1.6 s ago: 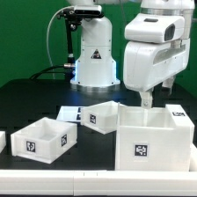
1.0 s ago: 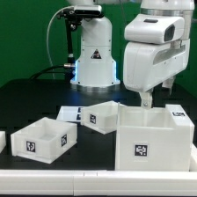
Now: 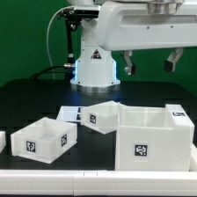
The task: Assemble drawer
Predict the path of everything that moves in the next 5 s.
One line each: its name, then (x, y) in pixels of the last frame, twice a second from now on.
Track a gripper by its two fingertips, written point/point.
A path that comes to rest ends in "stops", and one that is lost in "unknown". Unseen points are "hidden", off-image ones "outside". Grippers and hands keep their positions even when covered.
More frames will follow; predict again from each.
gripper: (134, 74)/(166, 72) (143, 82)/(178, 84) (147, 79)/(176, 87) (152, 80)/(173, 90) (157, 86)/(170, 99) (155, 90)/(170, 102) (162, 93)/(163, 108) (156, 98)/(157, 114) (153, 100)/(155, 115) (155, 101)/(156, 116) (155, 101)/(156, 116)

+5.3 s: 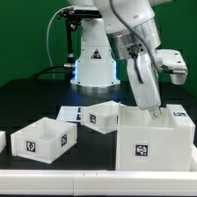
large white drawer housing: (155, 139) (155, 139) (156, 140) (158, 139) (160, 136) (158, 138) stops
gripper: (156, 101)/(157, 116) (161, 101)/(164, 116) (161, 100)/(165, 115) (159, 99)/(167, 116) (161, 99)/(172, 115) (155, 99)/(167, 115) (135, 100)/(145, 117) (145, 100)/(152, 116) (156, 105)/(163, 121) (157, 108)/(163, 118) (158, 112)/(159, 113)

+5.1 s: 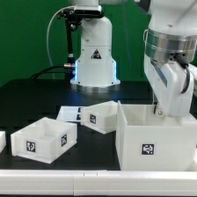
large white drawer housing: (157, 138) (155, 140) (155, 140) (155, 140) (156, 140) (156, 140) (156, 139) (152, 136) (146, 127) (139, 117) (132, 105)
gripper: (158, 112)/(159, 113) (156, 102)/(156, 102) (154, 92)/(154, 92) (152, 92)/(156, 97) (152, 97)/(162, 111) (149, 105)/(160, 120) (153, 110)/(156, 114) (153, 111)/(154, 112) (148, 97)/(148, 97) (139, 94)/(139, 95) (122, 73)/(122, 73)

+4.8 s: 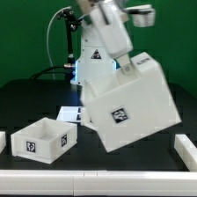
large white drawer housing: (131, 102) (134, 109) (134, 117) (136, 122) (147, 127) (157, 131) (165, 135) (164, 137) stops
gripper: (130, 72)/(130, 73) (123, 77)/(123, 77) (133, 88)/(133, 89) (125, 94)/(125, 95) (128, 102)/(128, 103) (141, 111)/(141, 112) (140, 111)/(141, 113) (138, 106)/(143, 119) (134, 108)/(138, 123) (123, 113)/(126, 126) (113, 100)/(116, 110)

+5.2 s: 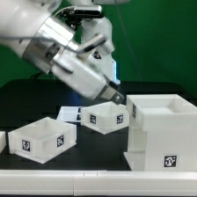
large white drawer housing: (164, 137) (164, 137) (164, 137) (164, 137) (164, 137) (164, 137) (164, 137) (167, 139) stops
gripper: (116, 92)/(120, 100) (137, 80)/(144, 87) (138, 78)/(160, 83) (138, 82)/(165, 86) (122, 92)/(155, 94) (115, 104)/(153, 104) (125, 106)/(148, 106) (134, 107)/(138, 107) (139, 108)/(142, 108) (135, 109)/(145, 109) (98, 80)/(135, 78)

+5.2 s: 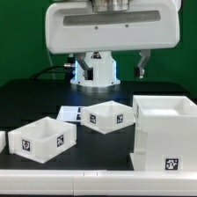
gripper: (93, 79)/(132, 77) (78, 90)/(116, 86) (63, 95)/(98, 90) (46, 102)/(76, 96) (28, 106)/(56, 101) (31, 112)/(53, 109) (38, 116)/(60, 111) (51, 119)/(73, 112) (47, 129)/(69, 120) (40, 132)/(62, 123) (47, 129)/(54, 126)

